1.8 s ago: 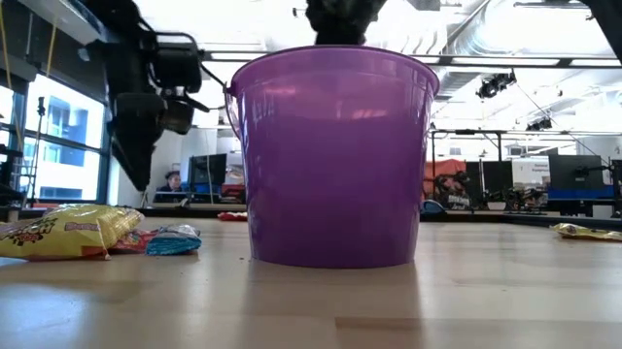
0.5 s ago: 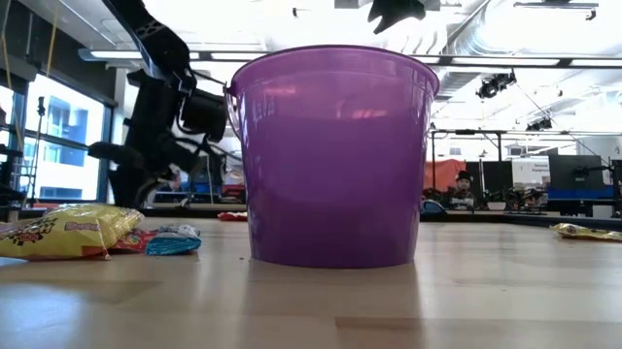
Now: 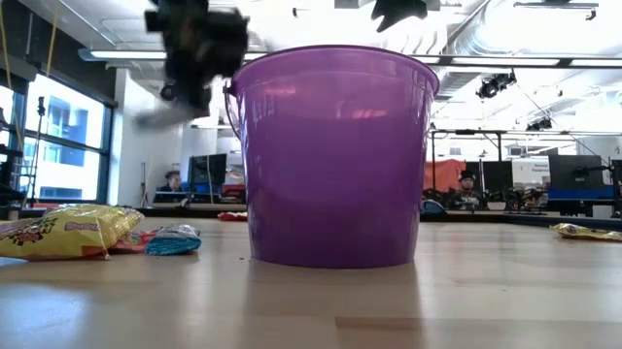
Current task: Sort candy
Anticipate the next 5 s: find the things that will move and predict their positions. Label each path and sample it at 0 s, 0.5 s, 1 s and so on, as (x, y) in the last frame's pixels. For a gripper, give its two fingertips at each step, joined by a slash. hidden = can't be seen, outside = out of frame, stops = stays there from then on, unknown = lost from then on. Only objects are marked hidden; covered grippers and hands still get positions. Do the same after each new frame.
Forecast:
silver candy bar with blue ends: (165, 118) (274, 37) (255, 64) hidden hidden hidden hidden hidden hidden hidden hidden
robot's left gripper: (198, 116)/(198, 116) (302, 33)/(302, 32) (321, 58)/(322, 57) (366, 86)/(367, 84) (333, 69)/(345, 45) (134, 33)/(127, 16) (92, 139)/(91, 137) (101, 206)/(93, 189) (91, 223)/(86, 218) (224, 79)/(224, 79) (302, 113)/(302, 113)
robot's right gripper: (373, 21)/(378, 30) (377, 23)/(383, 32) (389, 8)/(390, 9) outside outside outside (384, 0)/(384, 0) (392, 8)/(392, 8) (391, 8)/(391, 8) (390, 17)/(390, 17) (384, 12)/(384, 12)

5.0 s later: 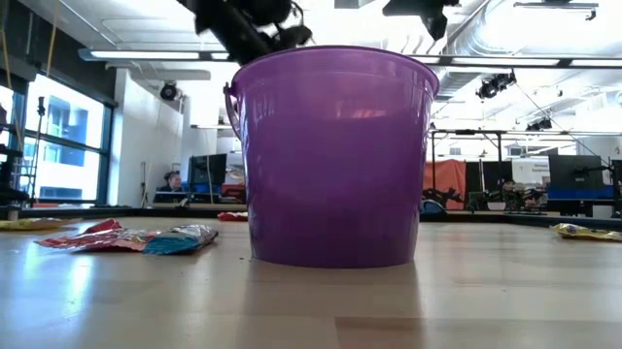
robot's left gripper: (302, 113)/(302, 113) (297, 156)/(297, 155) (286, 93)/(289, 84) (147, 53)/(146, 52) outside outside outside outside outside (167, 70)/(167, 70) (261, 79)/(261, 79)
robot's right gripper: (384, 12)/(384, 12) (384, 23)/(384, 23) (382, 23)/(382, 23) (381, 19)/(381, 19) (378, 29)/(378, 29) (373, 18)/(373, 18) (366, 24)/(366, 24) (366, 25)/(366, 25) (366, 28)/(366, 28) (364, 25)/(364, 25) (363, 33)/(363, 33)

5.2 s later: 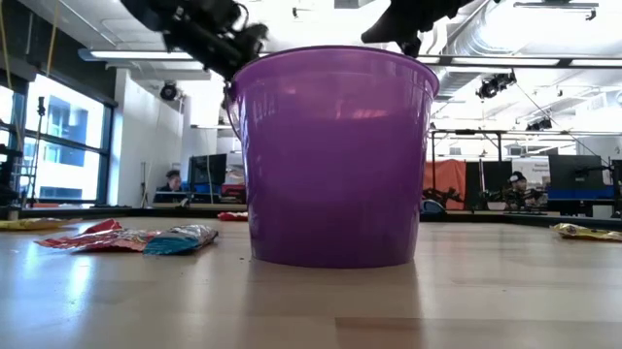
silver candy bar with blue ends: hidden hidden hidden hidden hidden hidden hidden hidden hidden (542, 80) (391, 29)
robot's left gripper: (281, 96)/(281, 96) (305, 140)/(305, 140) (310, 147)/(310, 147) (307, 140)/(309, 138) (306, 119)/(307, 118) (272, 108)/(272, 108) (252, 112)/(252, 112) (252, 113)/(252, 113) (250, 117)/(250, 117) (243, 126)/(243, 126) (231, 103)/(231, 103)
robot's right gripper: (363, 37)/(363, 37) (364, 46)/(364, 46) (365, 49)/(365, 49) (373, 54)/(373, 54) (429, 98)/(429, 98) (552, 174)/(552, 174) outside outside outside (509, 72)/(509, 78) (345, 38)/(346, 43)

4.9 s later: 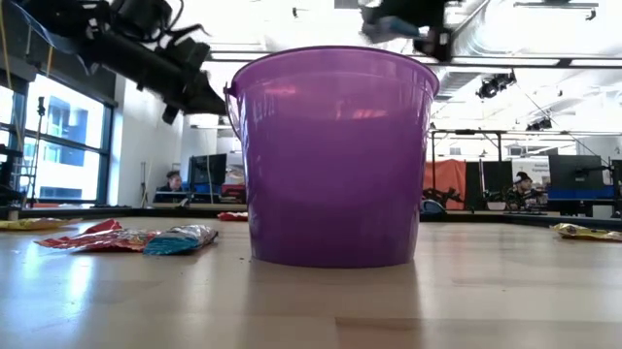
robot's left gripper: (233, 113)/(233, 113) (227, 99)/(227, 99) (227, 99)/(227, 99) (227, 99)/(227, 99) (226, 101)/(226, 101) (224, 105)/(224, 105) (223, 107)/(223, 107) (223, 108)/(223, 108) (222, 109)/(222, 109) (223, 108)/(223, 108) (213, 100)/(213, 100)
robot's right gripper: (372, 26)/(373, 31) (322, 107)/(324, 112) (320, 101)/(334, 127) (421, 81)/(422, 83) (595, 189)/(601, 191) (600, 239)/(614, 237) (544, 208)/(545, 208) (380, 99)/(380, 99) (316, 146)/(316, 146) (303, 148)/(310, 153) (317, 86)/(317, 87)

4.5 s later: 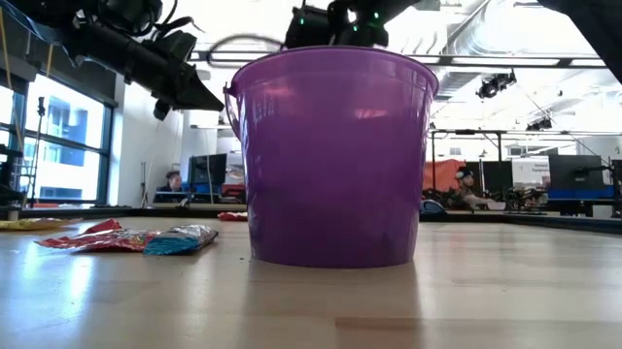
blue and silver candy bar: (181, 239) (181, 239) (181, 239) (181, 239) (181, 239) (189, 239) (207, 240) stops
red candy packet: (100, 238) (100, 238) (100, 238) (100, 238) (100, 238) (98, 241) (138, 220) (233, 119) hidden hidden hidden
robot's left gripper: (223, 108)/(223, 108) (213, 100)/(213, 100) (148, 113)/(148, 113) (90, 172)/(94, 166) (99, 241)/(117, 224) (99, 247)/(110, 233) (134, 218)/(134, 218) (223, 101)/(223, 101) (268, 76)/(268, 76) (304, 121)/(304, 121) (316, 165)/(316, 164)
robot's right gripper: (303, 148)/(310, 153) (317, 86)/(317, 87) (376, 89)/(376, 89) (408, 83)/(408, 83) (409, 83)/(409, 83) (409, 83)/(409, 83) (409, 83)/(409, 83) (407, 81)/(407, 81) stops

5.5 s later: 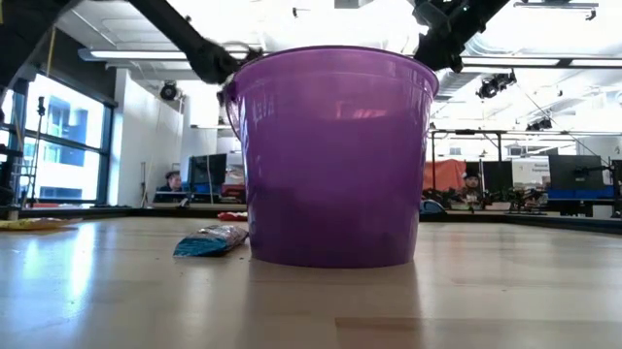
robot's left gripper: (315, 134)/(319, 127) (270, 113)/(270, 112) (238, 179)/(239, 179) (249, 205)/(250, 208) (246, 219)/(245, 224) (240, 204)/(240, 204) (249, 119)/(249, 119) (285, 89)/(285, 89) (314, 145)/(314, 145) (312, 145)/(317, 138) (237, 134)/(239, 126)

